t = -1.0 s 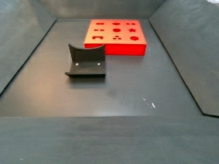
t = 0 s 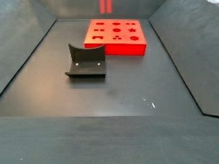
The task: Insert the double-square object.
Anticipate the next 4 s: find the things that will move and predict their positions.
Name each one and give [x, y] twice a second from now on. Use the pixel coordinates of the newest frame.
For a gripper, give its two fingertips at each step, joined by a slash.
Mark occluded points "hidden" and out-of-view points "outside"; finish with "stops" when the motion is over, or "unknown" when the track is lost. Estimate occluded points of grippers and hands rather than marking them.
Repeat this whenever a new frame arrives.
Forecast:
red double-square peg: [106, 0] [103, 6] [100, 11] [98, 15] [98, 16] [99, 17] [99, 18] [99, 24] [99, 30]
robot gripper: outside outside outside [92, 11]/[104, 11] [92, 13]/[104, 13] [92, 13]/[104, 13] [93, 14]/[105, 14] [94, 20]/[105, 20] [94, 26]/[105, 26]

